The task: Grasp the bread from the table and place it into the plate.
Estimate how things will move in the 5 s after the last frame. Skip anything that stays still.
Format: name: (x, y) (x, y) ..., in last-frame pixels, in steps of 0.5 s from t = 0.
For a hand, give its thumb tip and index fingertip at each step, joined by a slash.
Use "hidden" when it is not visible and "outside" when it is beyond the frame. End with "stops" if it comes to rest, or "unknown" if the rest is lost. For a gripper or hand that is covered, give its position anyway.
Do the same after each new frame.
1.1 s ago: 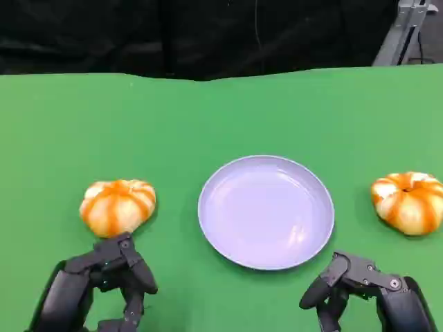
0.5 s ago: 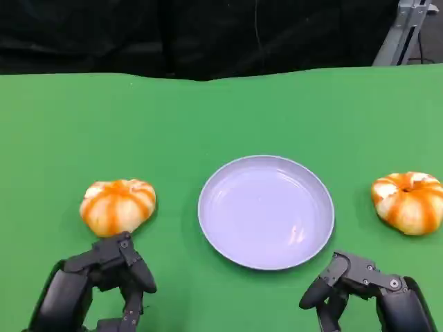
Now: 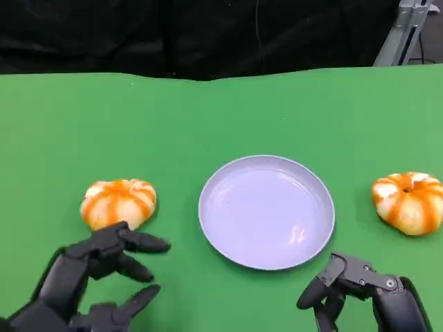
orange-striped round bread: (118, 207) (118, 207) (118, 207) (118, 207) (118, 207) (118, 207) (123, 200) (129, 192) (149, 179) (214, 161) (245, 182)
left robot hand: (159, 286)/(170, 247) (146, 261)/(151, 219) (134, 235)/(133, 192) (127, 228)/(127, 185) (124, 226)/(128, 190) (120, 225)/(129, 195) (125, 219)/(135, 189) (133, 211)/(141, 180) (151, 201)/(161, 167) (210, 187)/(227, 148) (240, 202)/(262, 164)

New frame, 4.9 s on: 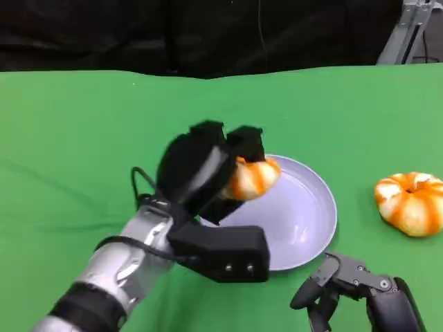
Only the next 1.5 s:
orange-striped round bread: (244, 176) (250, 206) (255, 230) (255, 230)
left robot hand: (240, 201)/(259, 166) (241, 208)/(273, 154) (236, 216)/(275, 145) (211, 223)/(228, 150)

